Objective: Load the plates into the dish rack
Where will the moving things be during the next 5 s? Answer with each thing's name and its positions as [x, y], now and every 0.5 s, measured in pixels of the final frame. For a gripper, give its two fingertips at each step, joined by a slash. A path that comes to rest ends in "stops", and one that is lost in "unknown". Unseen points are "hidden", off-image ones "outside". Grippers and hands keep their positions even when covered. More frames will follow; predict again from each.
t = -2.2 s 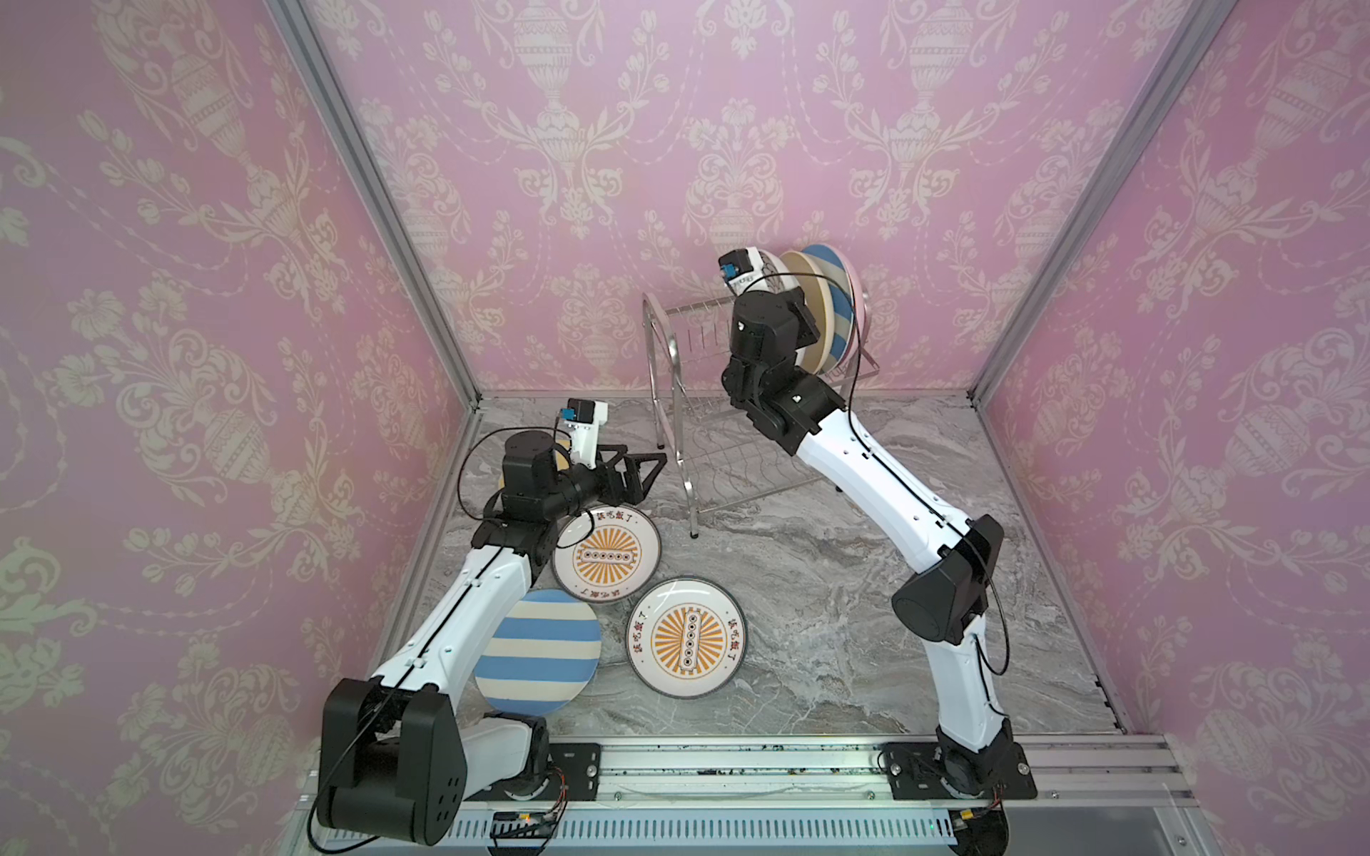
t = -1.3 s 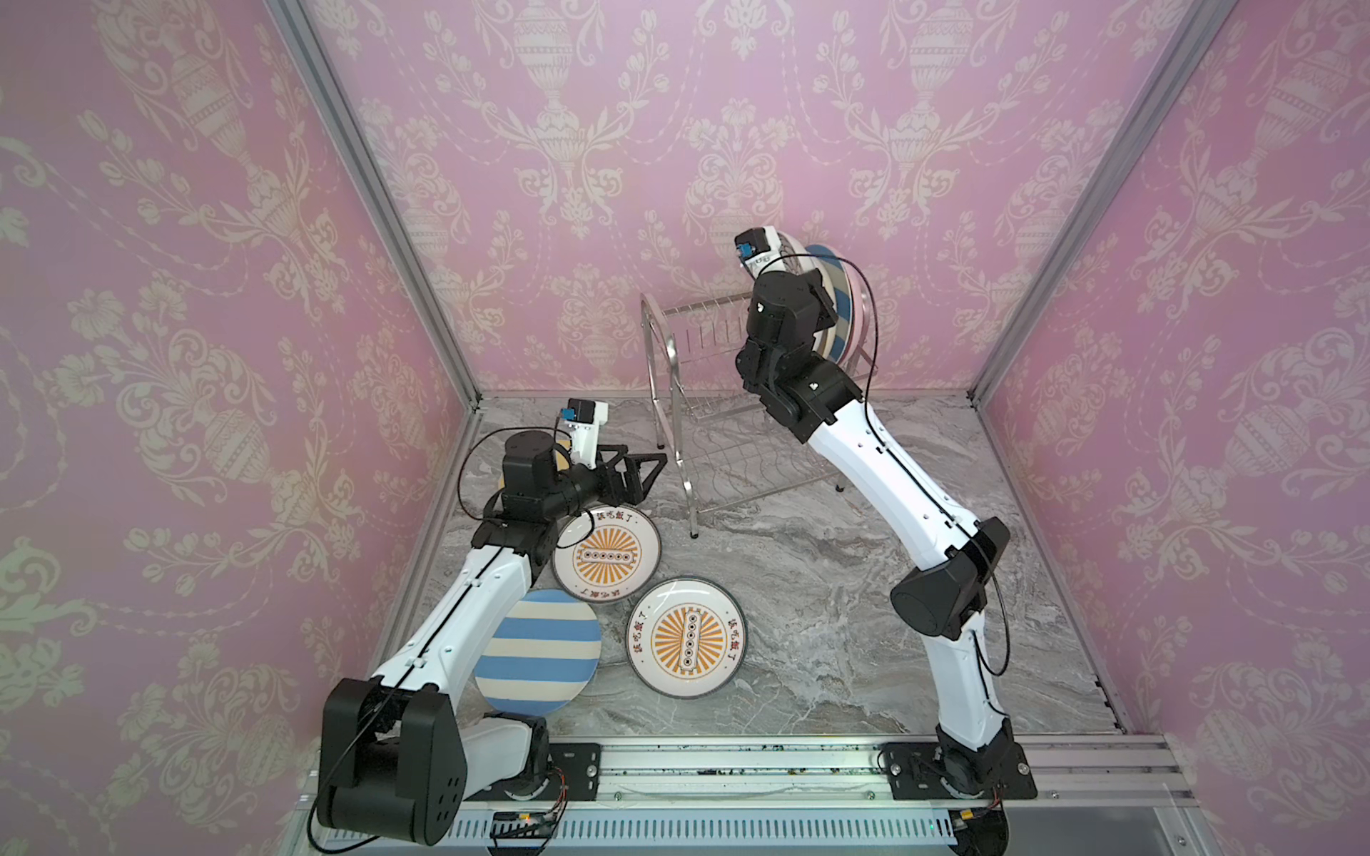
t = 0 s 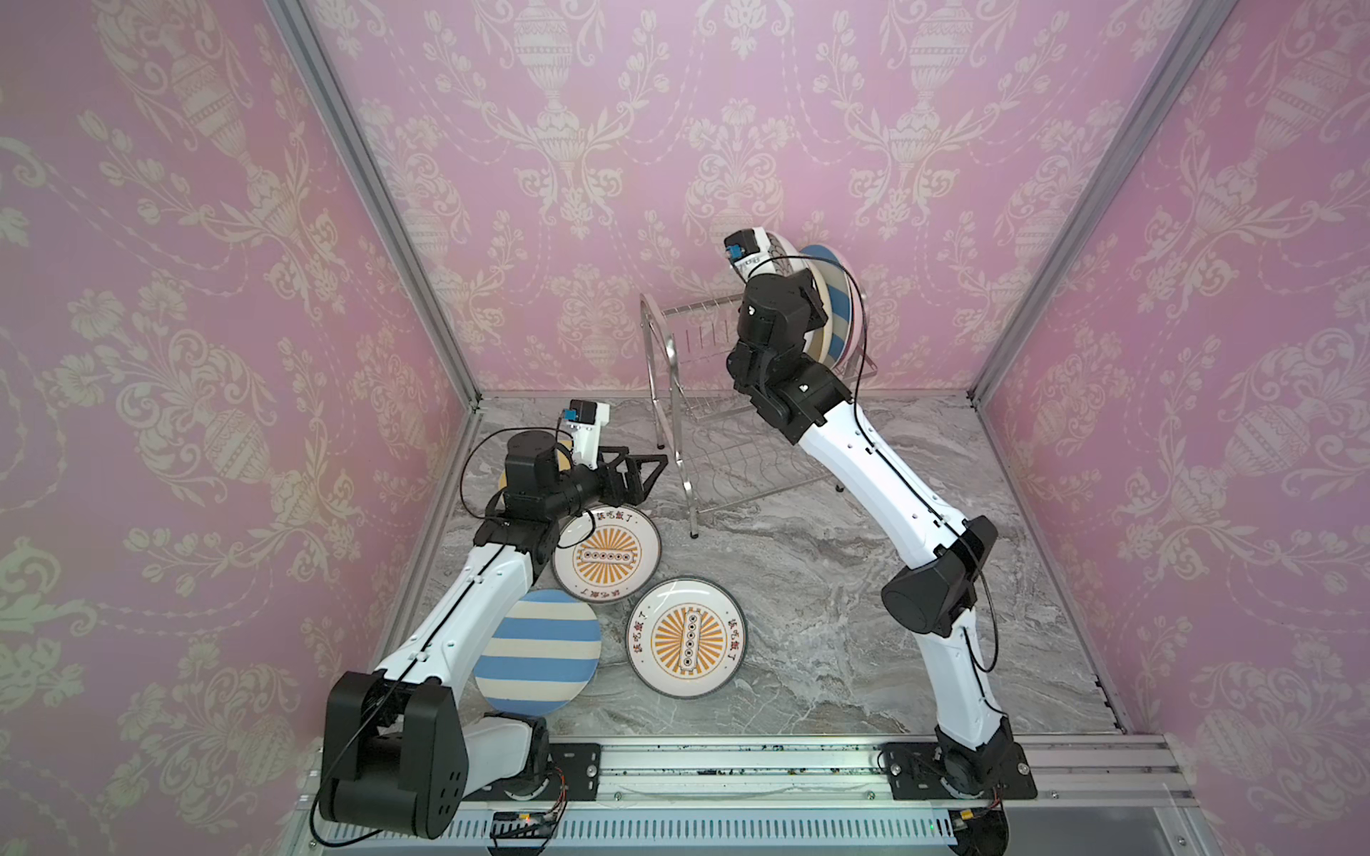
robot's right gripper: [805, 272]/[808, 271] [804, 280]/[808, 279] [804, 289]/[808, 288] [810, 279]/[818, 277] [809, 272]/[825, 267] [821, 305]/[844, 301] [814, 331]/[835, 331] [820, 331]/[835, 331] [819, 329]/[828, 328] [824, 325]/[824, 325] [821, 316]/[821, 316]

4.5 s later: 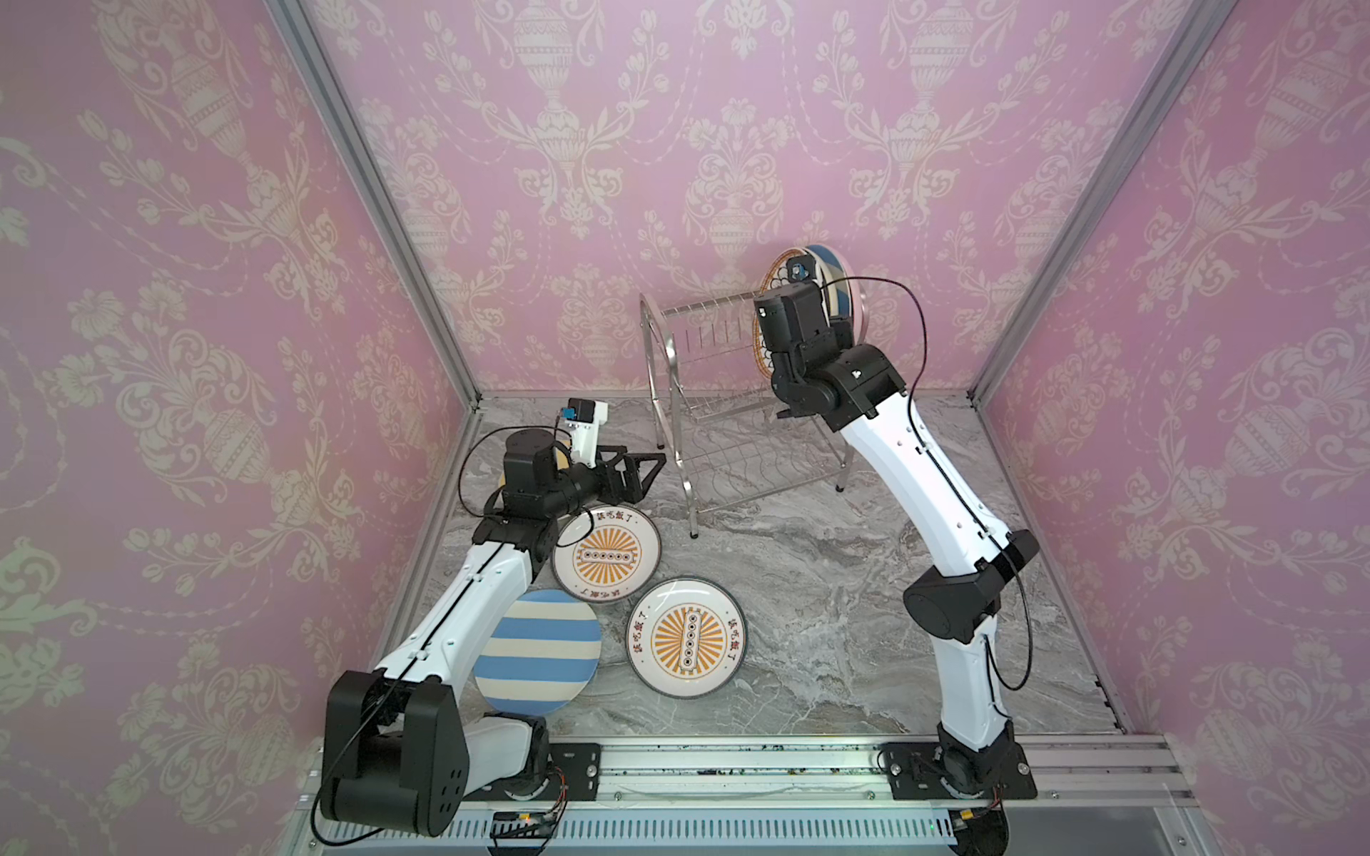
robot's right gripper: [824, 325]/[824, 325] [821, 316]/[821, 316] [823, 320]/[854, 319] [817, 327]/[842, 327] [806, 339]/[830, 338] [805, 346]/[828, 345] [824, 331]/[833, 331] [830, 320]/[833, 321] [811, 318]/[814, 318] [805, 314]/[808, 313] [794, 323]/[815, 318]

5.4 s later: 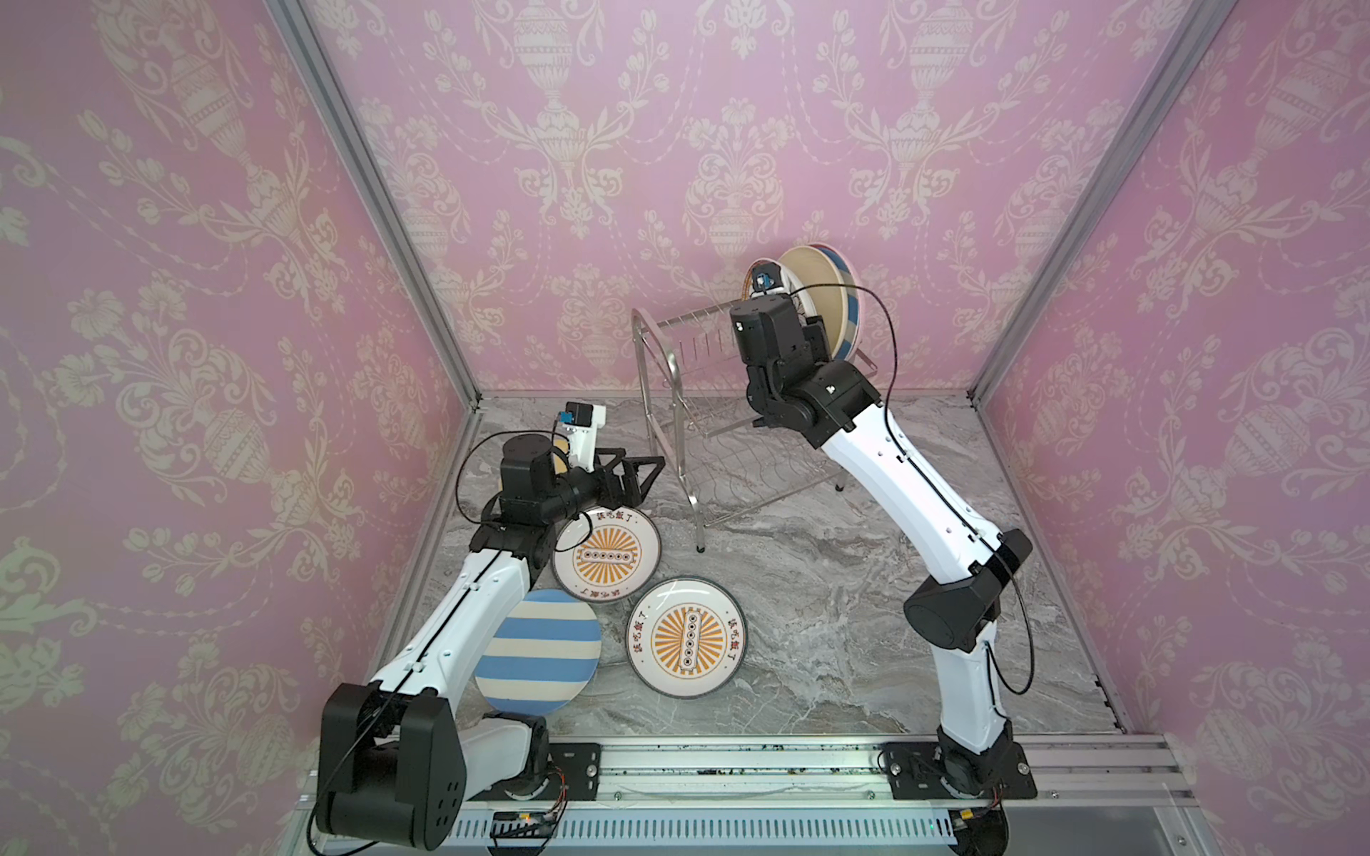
white plate with orange sunburst: [685, 636] [685, 636] [685, 636] [685, 636] [685, 636] [685, 636] [685, 636] [688, 634] [725, 617] [790, 542] [808, 411]
robot's left gripper: [624, 453]/[662, 461] [621, 453]/[661, 461] [593, 461]/[639, 459] [589, 534]/[633, 522] [601, 565]/[646, 555] [605, 570]/[649, 560] [610, 575]/[653, 564] [615, 569]/[658, 561] [617, 536]/[660, 530] [622, 495]/[668, 497] [629, 467]/[677, 475]
robot's right gripper: [782, 329]/[817, 321] [806, 317]/[853, 310] [873, 425]/[925, 419] [796, 609]/[827, 609] [743, 628]/[767, 626] [728, 633]/[746, 632] [726, 630]/[736, 630] [732, 621]/[734, 621] [772, 608]/[774, 608] [846, 531]/[849, 531] [869, 403]/[872, 402]

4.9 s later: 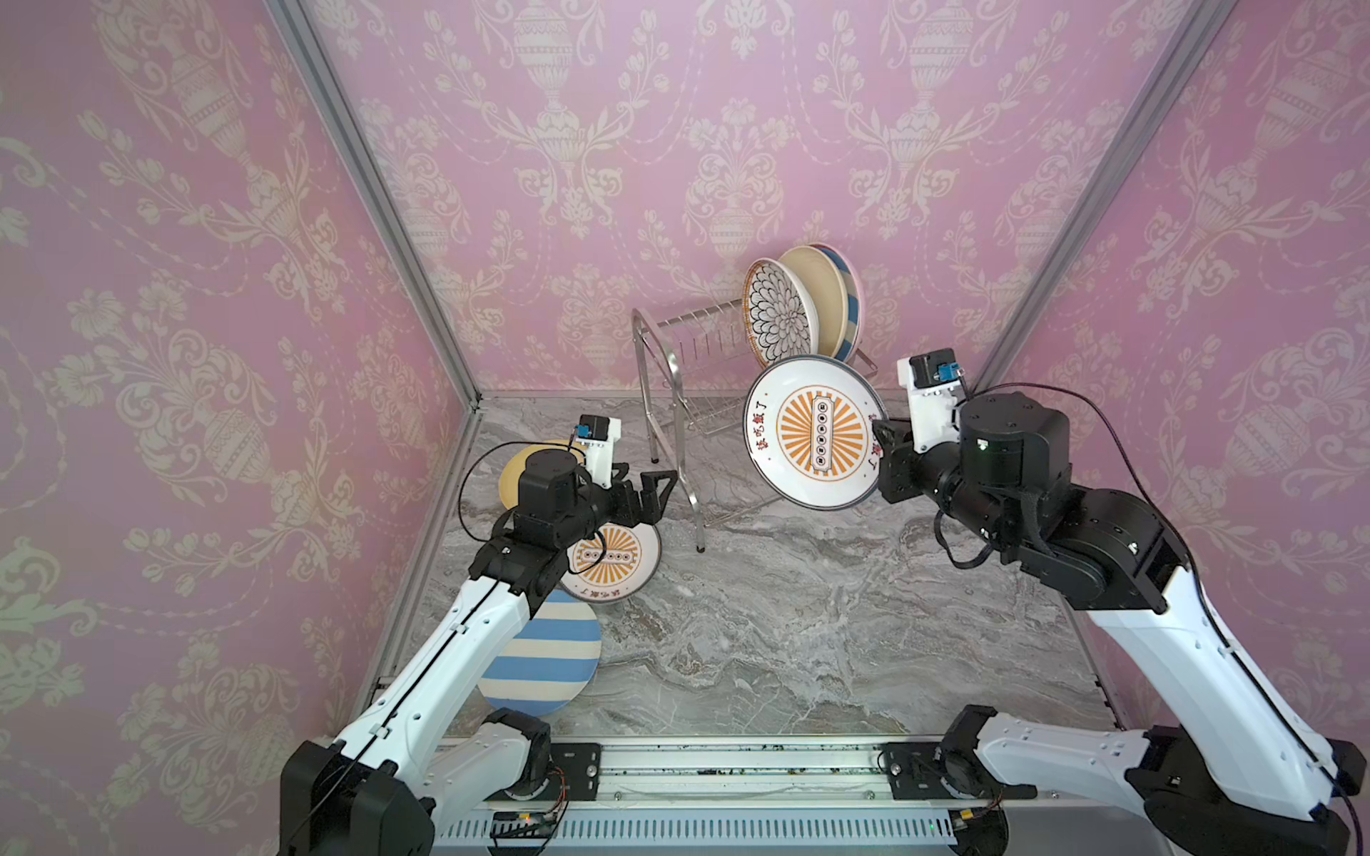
white plate with orange sunburst: [816, 432] [777, 327] [759, 311] [758, 312] [760, 310] [762, 321] [762, 322] [762, 323] [767, 323] stops
robot's left gripper: [628, 468]/[675, 476] [633, 469]/[680, 479] [636, 472]/[683, 482] [632, 471]/[677, 480] [631, 471]/[676, 479] [626, 470]/[671, 477] [625, 470]/[670, 477] [625, 471]/[669, 478] [622, 470]/[667, 477] [614, 471]/[660, 477] [581, 473]/[630, 471]
robot's right gripper: [874, 423]/[877, 423] [828, 325]/[831, 324] [795, 303]/[798, 302] [789, 302]/[792, 301] [791, 299]/[794, 298] [788, 310]/[790, 309] [789, 312]/[793, 311] [787, 311]/[790, 310] [776, 306]/[791, 301] [766, 307]/[797, 297] [764, 302]/[809, 287]

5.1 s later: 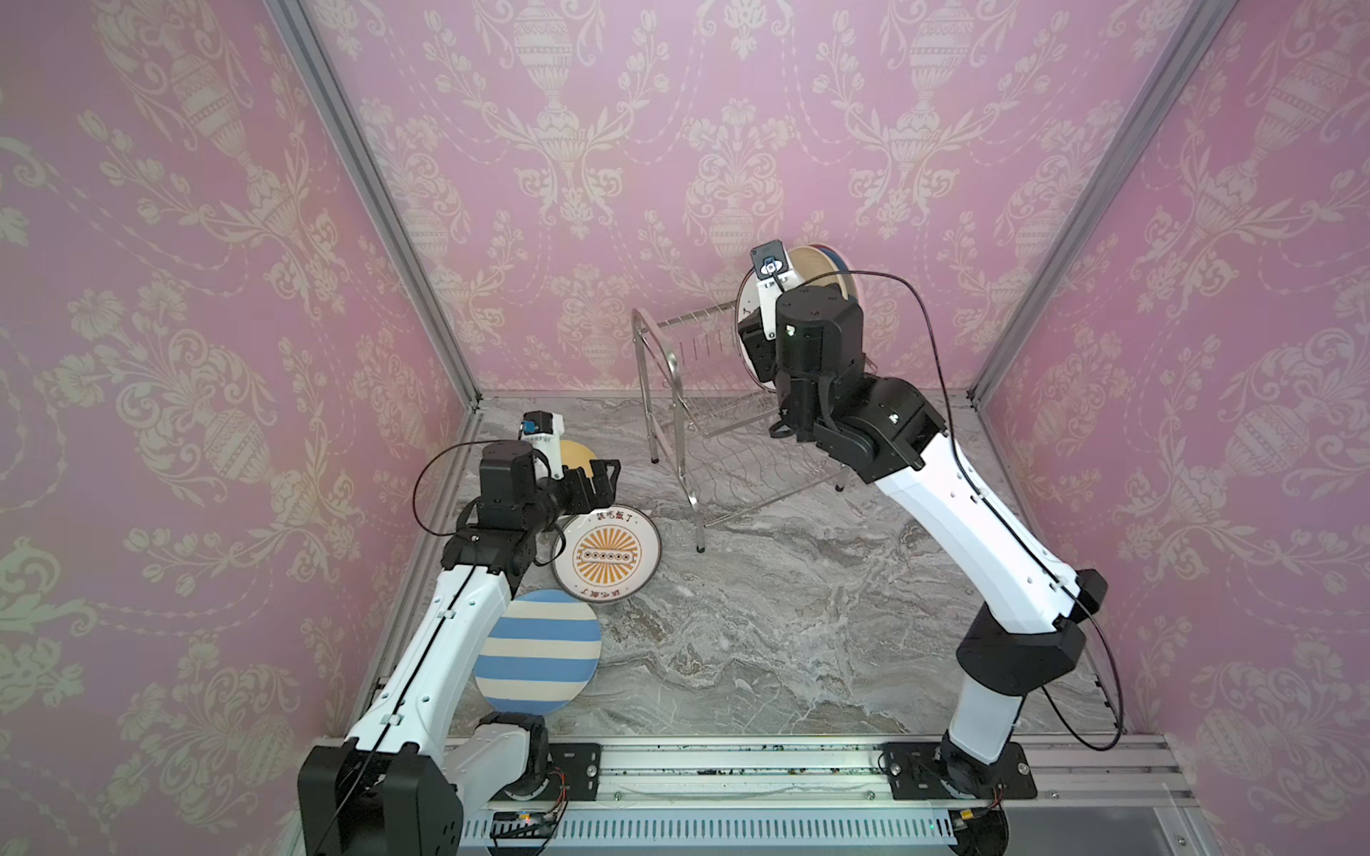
blue and white striped plate: [537, 651] [537, 651] [537, 651] [537, 651] [537, 651] [538, 652] [539, 657] [546, 661] [544, 659] [565, 642] [632, 560]
robot's left gripper: [567, 470]/[618, 465] [546, 497]/[594, 480] [496, 569]/[544, 537] [461, 625]/[499, 577] [466, 629]/[497, 580] [471, 621]/[499, 572] [485, 624]/[511, 576] [490, 624]/[515, 576] [491, 623]/[515, 576] [486, 612]/[511, 564] [483, 553]/[514, 512]
robot's right gripper: [763, 309]/[813, 292] [751, 532]/[786, 527] [643, 617]/[672, 609] [589, 641]/[615, 631] [584, 653]/[611, 644] [575, 654]/[600, 646] [576, 651]/[595, 647] [584, 645]/[595, 643] [587, 637]/[589, 637] [604, 617]/[605, 617] [669, 549]/[671, 548]

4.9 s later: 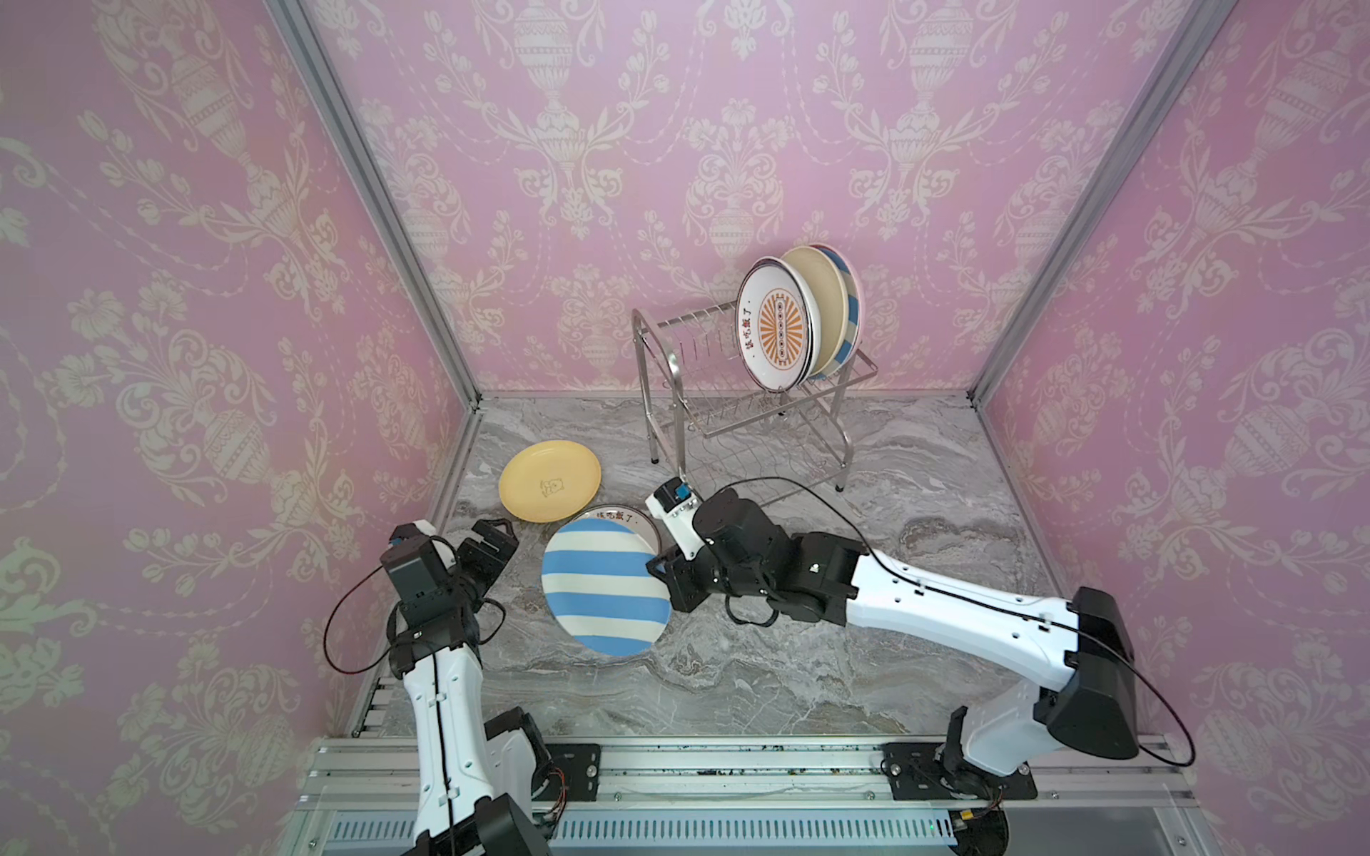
blue and white striped plate: [606, 586] [739, 456] [779, 351] [756, 331] [751, 310] [760, 310] [751, 325] [751, 325] [761, 329] stops
robot's left gripper: [479, 566]/[508, 522] [525, 473]/[562, 445] [560, 439]/[595, 424] [592, 423]/[624, 416] [598, 423]/[629, 418] [601, 424]/[631, 419] [602, 425]/[633, 422] stops
robot's right gripper: [648, 567]/[649, 566] [787, 459]/[788, 458] [823, 350]/[825, 350] [781, 313]/[783, 312] [779, 302]/[780, 302] [785, 302]/[786, 302] [773, 313]/[775, 312] [770, 312]/[776, 310] [767, 306]/[780, 301] [772, 295]/[781, 292] [760, 294]/[762, 293]

